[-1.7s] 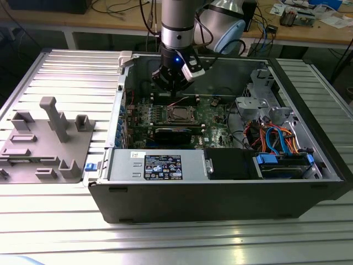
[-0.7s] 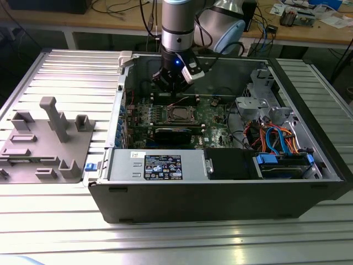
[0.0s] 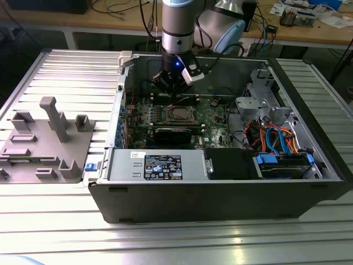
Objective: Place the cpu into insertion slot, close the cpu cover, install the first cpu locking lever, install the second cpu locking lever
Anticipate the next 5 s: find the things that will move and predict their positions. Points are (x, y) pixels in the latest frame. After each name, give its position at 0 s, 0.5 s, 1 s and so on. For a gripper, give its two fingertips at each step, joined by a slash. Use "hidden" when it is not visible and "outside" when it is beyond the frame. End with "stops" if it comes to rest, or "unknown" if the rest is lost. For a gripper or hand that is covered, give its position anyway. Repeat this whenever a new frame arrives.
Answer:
gripper: (173, 102)/(173, 102) (174, 102)/(174, 102) (175, 103)/(175, 103) (176, 104)/(176, 104) (178, 104)/(177, 104) (179, 104)/(179, 104) (182, 104)/(182, 104) (184, 105)/(184, 105) stops

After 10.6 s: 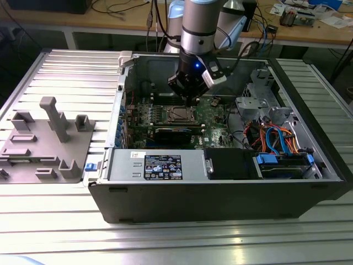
gripper: (188, 105)/(188, 105) (188, 107)/(188, 107) (189, 111)/(189, 111) (189, 116)/(189, 116) (190, 118)/(189, 118) (189, 119)/(188, 119) (184, 120)/(184, 120) (181, 121)/(181, 121) (181, 120)/(181, 120) (182, 118)/(181, 118) (181, 116)/(180, 116)

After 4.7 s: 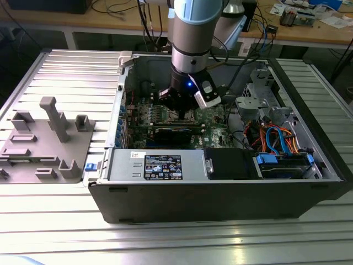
gripper: (182, 117)/(181, 117) (179, 117)/(179, 117) (175, 120)/(175, 120) (172, 121)/(171, 121) (168, 122)/(167, 122) (166, 121)/(166, 121) (165, 120)/(165, 120) (168, 119)/(168, 119) (171, 119)/(171, 119) (175, 117)/(175, 117) (180, 115)/(179, 115)

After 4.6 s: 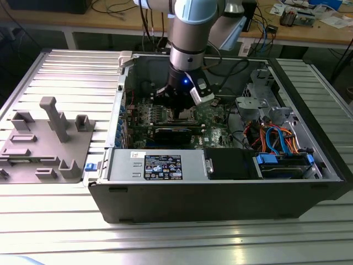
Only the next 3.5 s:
gripper: (176, 116)/(176, 116) (181, 114)/(180, 114) (184, 113)/(183, 113) (184, 111)/(184, 111) (184, 109)/(184, 109) (185, 108)/(184, 108) (185, 105)/(185, 105) (185, 105)/(185, 105)

